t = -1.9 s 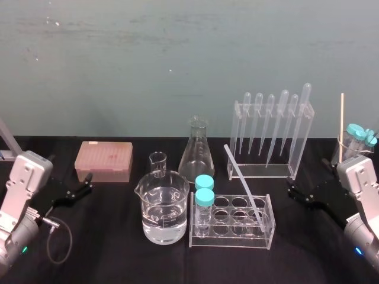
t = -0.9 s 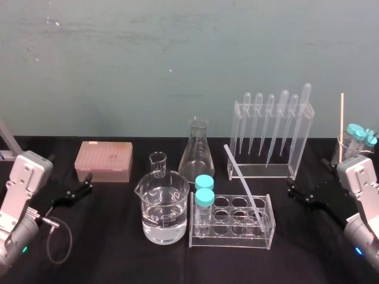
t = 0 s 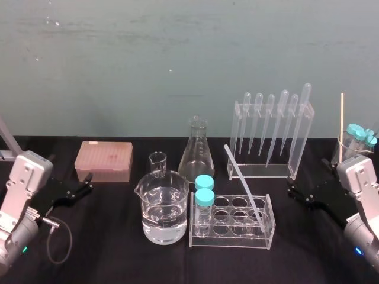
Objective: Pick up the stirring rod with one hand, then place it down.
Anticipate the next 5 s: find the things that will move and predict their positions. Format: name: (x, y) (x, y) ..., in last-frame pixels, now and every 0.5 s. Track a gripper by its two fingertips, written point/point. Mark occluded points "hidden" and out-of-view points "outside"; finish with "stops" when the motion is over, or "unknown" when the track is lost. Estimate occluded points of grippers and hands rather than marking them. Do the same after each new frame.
translucent white stirring rod: (245, 188) (245, 188) (245, 188) (245, 188) (245, 188) (245, 188) (245, 188) (245, 188) (245, 189) (247, 165) (250, 150)
robot's right gripper: (288, 177)/(320, 161) (288, 177)/(320, 161) (299, 155)/(334, 139) (247, 147)/(277, 123) (218, 164)/(242, 143) (215, 168)/(237, 149) (215, 166)/(234, 150) (221, 162)/(229, 154) (226, 160)/(228, 158) (230, 141)/(232, 139) (242, 88)/(244, 86)

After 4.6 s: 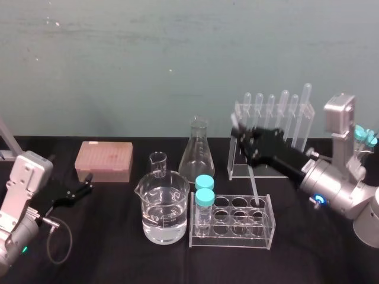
translucent white stirring rod: (248, 159) (250, 148) (252, 141) (251, 139) stops
robot's right gripper: (232, 127)/(235, 125) (243, 90)/(245, 88) (242, 109)/(245, 107) (243, 107)/(245, 105) stops

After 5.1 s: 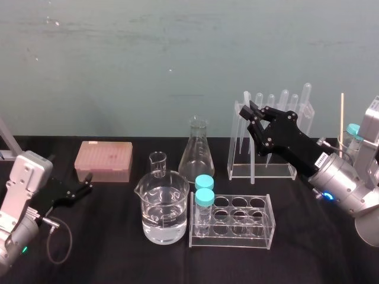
translucent white stirring rod: (251, 137) (251, 137) (251, 137) (254, 141) (253, 151) (250, 164) (248, 176) (247, 179) (246, 182) (246, 184) (246, 186)
robot's right gripper: (243, 106)/(245, 104) (243, 106)/(245, 104) (243, 106)/(245, 104) (243, 108)/(246, 105) (245, 122)/(247, 120) (240, 136)/(241, 134) (235, 150)/(236, 147) (234, 154)/(235, 152) (232, 154)/(236, 149) (226, 158)/(239, 143) (229, 145)/(251, 122)

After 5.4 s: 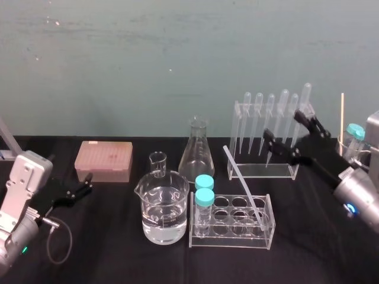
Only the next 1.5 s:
robot's right gripper: (264, 128)/(293, 112) (271, 163)/(299, 151) stops

